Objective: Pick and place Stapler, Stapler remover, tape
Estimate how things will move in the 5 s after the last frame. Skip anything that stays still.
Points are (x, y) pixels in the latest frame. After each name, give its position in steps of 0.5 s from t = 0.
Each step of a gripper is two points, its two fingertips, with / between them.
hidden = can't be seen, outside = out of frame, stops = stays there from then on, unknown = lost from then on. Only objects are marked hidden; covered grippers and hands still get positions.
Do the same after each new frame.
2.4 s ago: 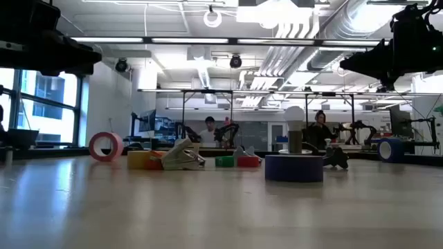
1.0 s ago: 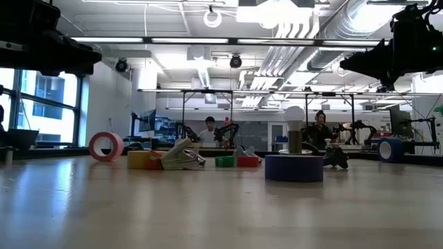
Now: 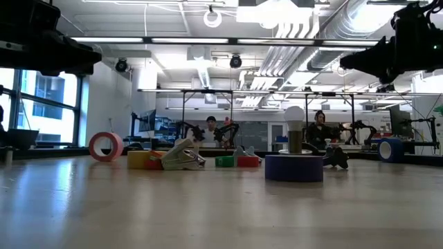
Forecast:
robot's left gripper: (99, 59)/(99, 59) (99, 59)/(99, 59) (99, 59)/(99, 59) (99, 59)/(99, 59) (99, 59)/(99, 59) (99, 59)/(99, 59) (99, 58)/(99, 58) (104, 57)/(104, 57) (110, 61)/(106, 60) (114, 60)/(102, 59) (114, 61)/(101, 61)
robot's right gripper: (341, 60)/(341, 60) (344, 36)/(344, 36) (340, 13)/(337, 20) (303, 34)/(305, 35) (306, 53)/(309, 55) (300, 80)/(302, 81) (293, 84)/(293, 85) (297, 87)/(297, 90) (300, 91)/(297, 91) (319, 128)/(310, 126) (327, 152)/(316, 147)

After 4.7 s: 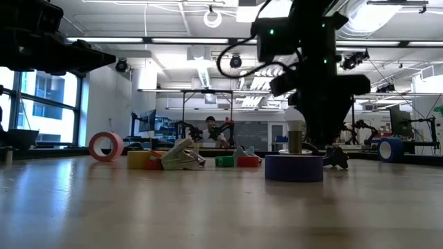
black staple remover: (335, 158) (335, 158) (335, 158) (338, 158) (329, 152) (289, 129) (300, 50) hidden hidden hidden hidden
robot's left gripper: (114, 59)/(102, 58) (114, 62)/(101, 60) (113, 62)/(100, 61) (113, 62)/(100, 60) (113, 62)/(100, 61) (114, 61)/(101, 59) (113, 62)/(100, 59) (113, 63)/(100, 57) (112, 64)/(97, 54) (109, 62)/(93, 51) (105, 63)/(86, 50)
robot's right gripper: (324, 144)/(314, 141) (326, 152)/(316, 148) (327, 153)/(317, 149) (339, 171)/(328, 166) (328, 170)/(324, 168) (278, 137)/(277, 135) (276, 70)/(273, 72) (414, 10)/(408, 19) outside outside outside

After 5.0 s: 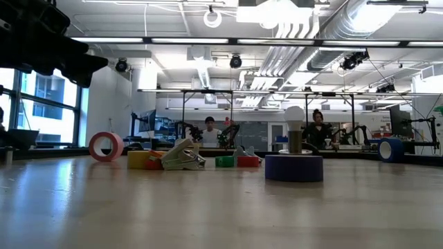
robot's left gripper: (105, 63)/(86, 50) (104, 64)/(84, 50) (103, 64)/(84, 50) (103, 65)/(84, 50) (102, 63)/(81, 48) (100, 61)/(77, 45) (100, 61)/(77, 45) (102, 60)/(82, 45) stops

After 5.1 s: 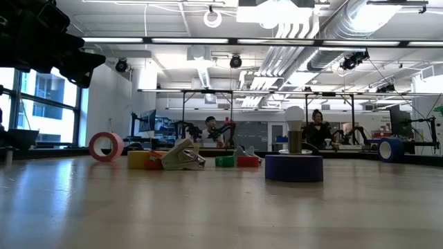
robot's left gripper: (103, 59)/(82, 44) (103, 59)/(82, 44) (103, 60)/(82, 45) (95, 59)/(72, 39) (95, 59)/(72, 39) (95, 59)/(72, 39) (106, 64)/(89, 52) (110, 59)/(95, 45) (107, 106)/(105, 104) (103, 125)/(103, 132) (106, 130)/(108, 140)
robot's right gripper: outside outside (318, 12)/(345, 22) (257, 49)/(281, 48) (239, 64)/(258, 59) (240, 65)/(255, 58) (238, 76)/(250, 71) (238, 85)/(248, 81) (243, 105)/(253, 99) (236, 105)/(245, 100) (232, 103)/(241, 99)

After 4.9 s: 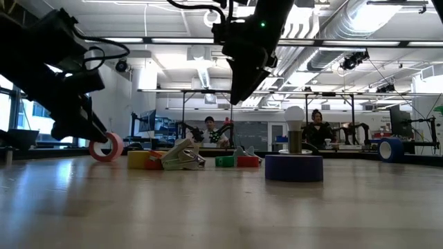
pink tape roll: (106, 147) (108, 147) (114, 105) (95, 44) hidden hidden hidden hidden hidden hidden hidden
robot's left gripper: (106, 130)/(107, 139) (108, 139)/(109, 141) (137, 98)/(137, 99) (74, 45)/(73, 43) outside outside outside outside (128, 58)/(131, 55) (163, 93)/(169, 87) (155, 126)/(153, 125)
robot's right gripper: (233, 103)/(242, 99) (229, 100)/(238, 97) (231, 89)/(240, 81) (246, 72)/(257, 59) (245, 55)/(261, 47) (243, 34)/(259, 35) (254, 23)/(266, 26) (252, 19)/(266, 20) (261, 11)/(273, 15) outside outside

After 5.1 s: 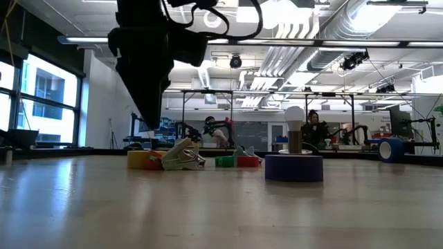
white staple remover: (180, 156) (180, 156) (180, 156) (200, 157) (221, 159) (241, 161) stops
yellow tape roll: (146, 160) (146, 160) (146, 160) (145, 160) (145, 160) (144, 160) (141, 160) (138, 159) stops
robot's left gripper: (155, 129)/(152, 129) (171, 137)/(170, 142) (176, 141)/(181, 144) (178, 148)/(185, 152) (183, 150)/(182, 153) (162, 153)/(157, 158) (162, 151)/(158, 157) (160, 155)/(158, 161) (164, 156)/(164, 165) (158, 171)/(157, 178) (157, 171)/(156, 174)
robot's right gripper: outside outside outside outside (323, 35)/(326, 30) (324, 36)/(327, 31) (323, 35)/(327, 31) (324, 36)/(327, 31) (323, 35)/(326, 30) (327, 50)/(329, 42) (325, 48)/(328, 41)

